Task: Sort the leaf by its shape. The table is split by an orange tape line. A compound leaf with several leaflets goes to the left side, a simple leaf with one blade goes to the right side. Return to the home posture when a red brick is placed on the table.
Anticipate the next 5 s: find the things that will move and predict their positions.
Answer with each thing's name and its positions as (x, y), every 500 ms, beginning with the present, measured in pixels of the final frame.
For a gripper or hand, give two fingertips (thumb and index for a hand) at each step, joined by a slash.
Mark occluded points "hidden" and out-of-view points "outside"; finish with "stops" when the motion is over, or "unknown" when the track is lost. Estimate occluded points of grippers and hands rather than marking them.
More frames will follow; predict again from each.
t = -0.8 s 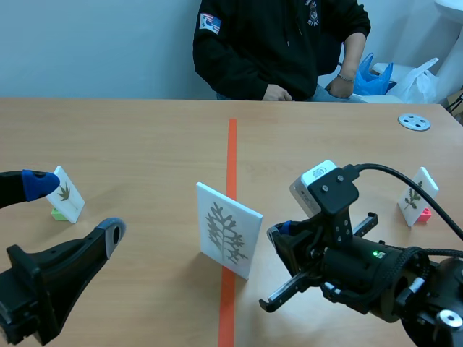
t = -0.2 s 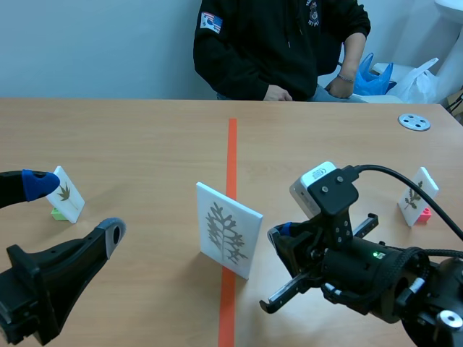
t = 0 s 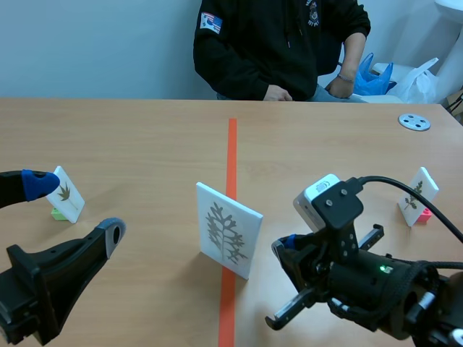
large white card with lobed leaf print: (227, 231) (227, 231) (227, 231) (227, 231) (227, 231) (227, 231) (224, 232) (208, 236) (220, 215) (314, 178) (377, 160)
robot's right gripper: (278, 246)/(278, 246) (347, 252)/(347, 252) (417, 242)/(418, 242) (379, 268)/(444, 212) (307, 282)/(361, 235) (237, 272)/(288, 228) (196, 282)/(246, 242) (211, 264)/(220, 257) (227, 234)/(230, 232) (315, 180)/(319, 179) (377, 175)/(380, 175)

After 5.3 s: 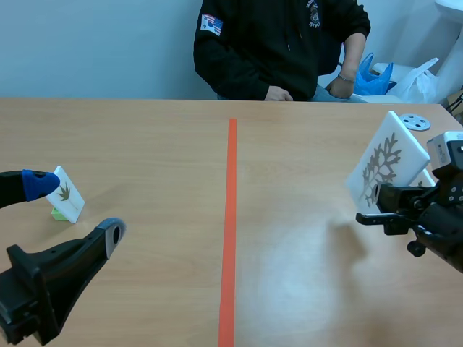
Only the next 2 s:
large white card with lobed leaf print: (386, 168) (387, 192) (392, 194) stops
hand on the right: (326, 89)/(331, 94) (326, 89)/(331, 94) (332, 86)/(337, 90) (345, 89)/(350, 91) (349, 91)/(354, 93)
robot's right gripper: (381, 188)/(384, 188) (386, 208)/(390, 208) (384, 203)/(400, 204) (391, 174)/(454, 181) (420, 117)/outside

